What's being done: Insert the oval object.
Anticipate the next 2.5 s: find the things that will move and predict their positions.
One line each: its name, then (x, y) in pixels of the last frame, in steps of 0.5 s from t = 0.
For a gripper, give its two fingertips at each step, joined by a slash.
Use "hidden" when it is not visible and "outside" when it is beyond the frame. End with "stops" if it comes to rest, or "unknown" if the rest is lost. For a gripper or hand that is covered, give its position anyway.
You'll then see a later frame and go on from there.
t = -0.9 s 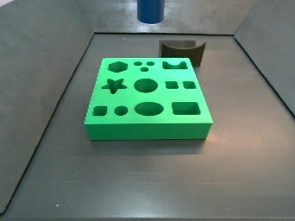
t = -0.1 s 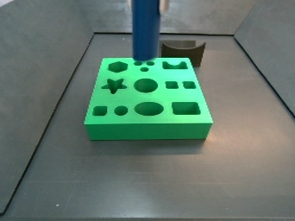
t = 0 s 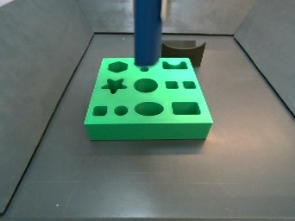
blue oval peg: (147, 31) (157, 69) (150, 86) (149, 86) (149, 95) (144, 106)
gripper: (163, 20)/(139, 17) (170, 69)/(151, 61) (160, 87)/(149, 75) (154, 88)/(150, 76) (158, 95)/(158, 83) (143, 113)/(145, 100)

